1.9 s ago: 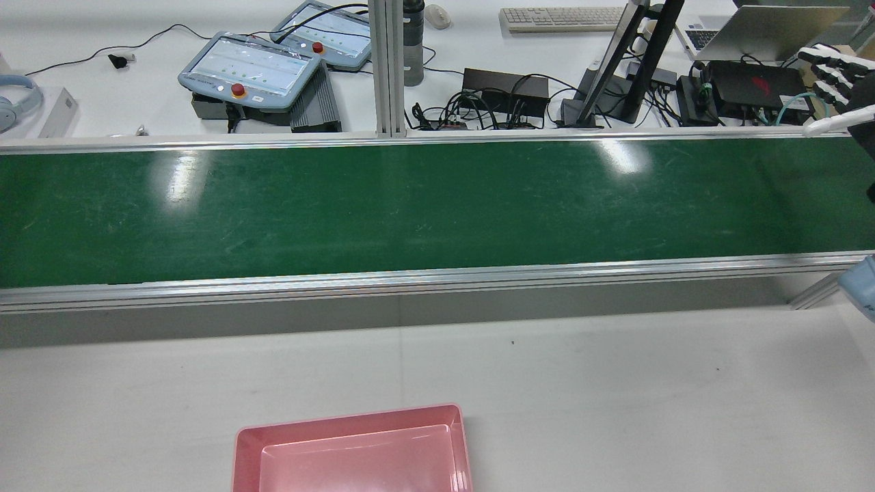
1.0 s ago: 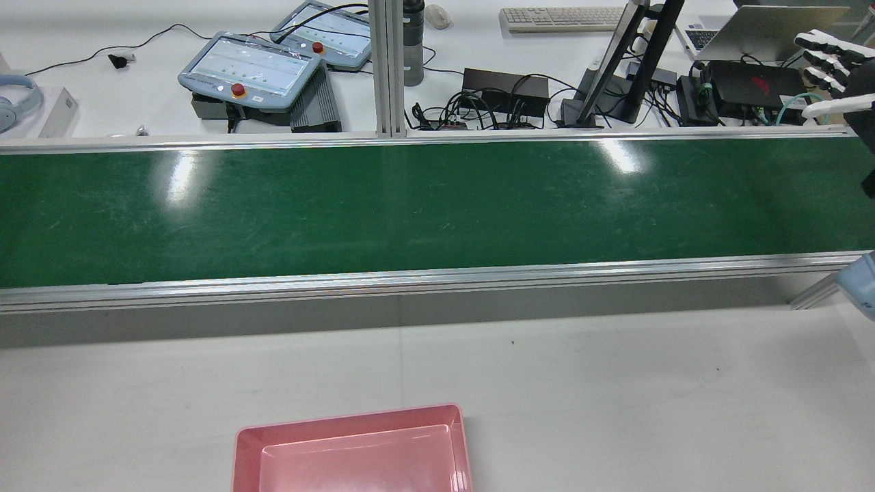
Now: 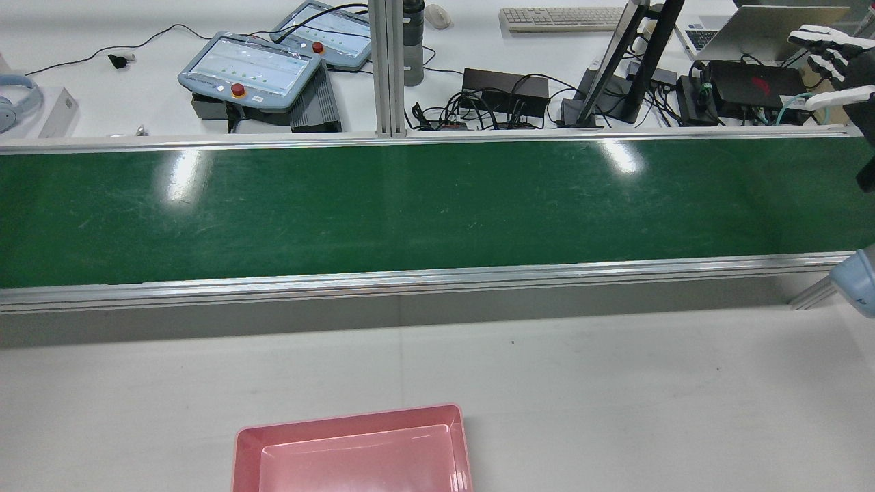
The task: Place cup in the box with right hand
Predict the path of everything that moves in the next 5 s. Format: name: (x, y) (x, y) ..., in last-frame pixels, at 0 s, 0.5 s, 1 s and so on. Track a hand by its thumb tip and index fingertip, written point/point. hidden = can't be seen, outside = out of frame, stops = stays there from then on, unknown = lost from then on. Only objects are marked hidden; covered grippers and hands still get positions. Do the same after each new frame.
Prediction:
right five-fingered robot hand: (807, 105)/(790, 37) (803, 101)/(790, 48) (799, 97)/(789, 58) (796, 93)/(789, 68) (774, 103)/(790, 68) (776, 87)/(790, 68) (789, 85)/(790, 69) (798, 86)/(790, 70) stops

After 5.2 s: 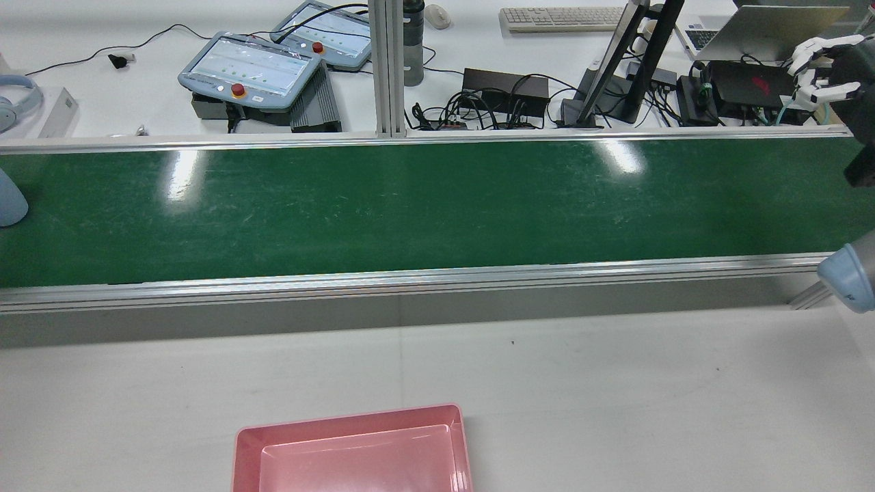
light blue plastic cup: (3, 195) (10, 191) (17, 187) (31, 186) (46, 184) (59, 183) (74, 183) (92, 182) (110, 182) (126, 181) (142, 181)

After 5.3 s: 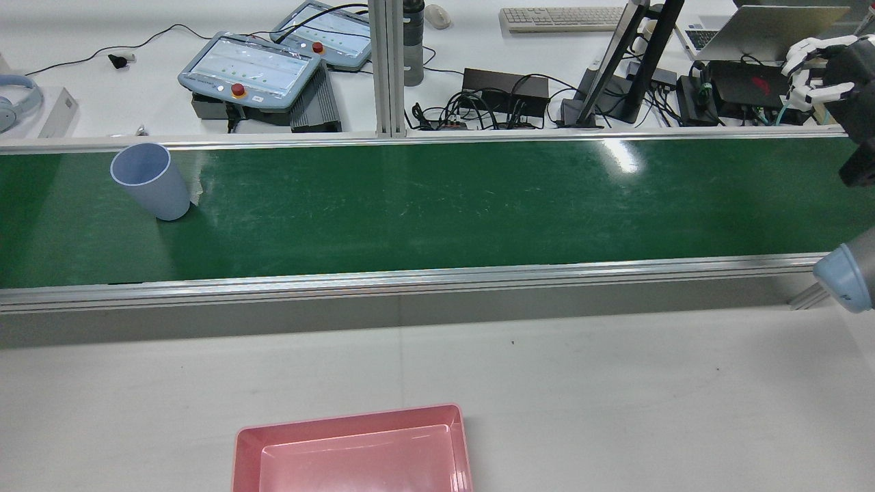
light blue plastic cup: (152, 180) (167, 180) (183, 180) (198, 179) (214, 179) (229, 178) (245, 178) (261, 178) (277, 177) (293, 177) (308, 176)
right five-fingered robot hand: (793, 87)/(783, 72) (793, 87)/(783, 72) (793, 87)/(783, 72) (793, 86)/(783, 71) (793, 86)/(783, 71) (793, 86)/(783, 71) (793, 86)/(783, 71) (793, 86)/(783, 71) (780, 91)/(771, 76) (764, 96)/(756, 82) (747, 104)/(738, 79)

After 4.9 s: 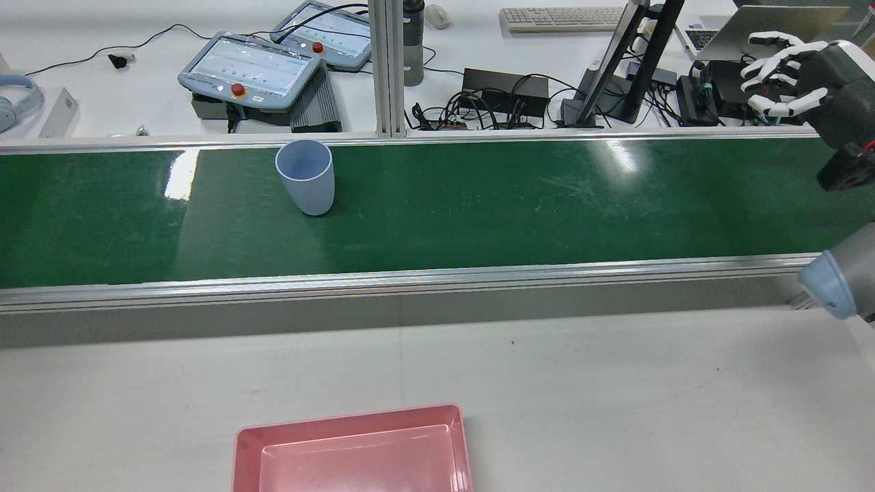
light blue plastic cup: (306, 176) (322, 176) (337, 175) (353, 175) (369, 174) (384, 174) (400, 174) (416, 173) (432, 172) (446, 172) (462, 171)
right five-fingered robot hand: (751, 101)/(742, 87) (723, 119)/(711, 42) (695, 139)/(680, 47) (678, 151)/(664, 61) (636, 147)/(624, 55) (622, 156)/(612, 62) (604, 172)/(594, 76) (587, 190)/(570, 98) (578, 188)/(557, 108) (560, 186)/(545, 113) (543, 192)/(526, 119)

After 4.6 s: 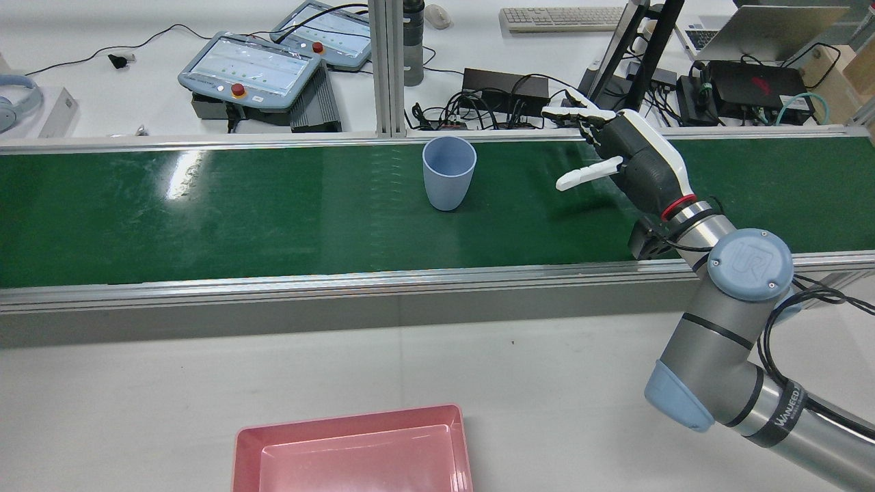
light blue plastic cup: (448, 172) (464, 171) (479, 171) (493, 171) (509, 171) (523, 171) (536, 169) (536, 164) (525, 155) (493, 197) (497, 236)
right five-fingered robot hand: (558, 186)/(543, 113) (540, 193)/(523, 120) (530, 198)/(512, 124) (525, 201)/(508, 128) (519, 207)/(504, 132) (517, 207)/(502, 132) (515, 209)/(502, 132) (508, 196)/(502, 139) (501, 207)/(491, 129) (469, 251)/(451, 175) (481, 291)/(447, 225)

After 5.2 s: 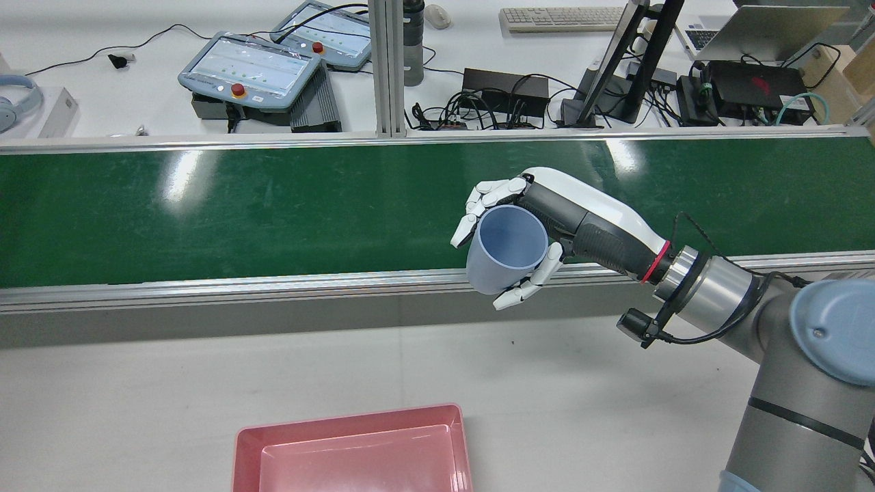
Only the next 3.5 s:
light blue plastic cup: (506, 250) (428, 371) (412, 407) (395, 443) (361, 451) (328, 459) stops
right five-fingered robot hand: (496, 305)/(454, 245) (432, 423)/(379, 375) (426, 458)/(363, 398) (420, 490)/(348, 419) (420, 446)/(354, 375) (427, 398)/(367, 326) (530, 298)/(494, 214) (632, 198)/(620, 101)

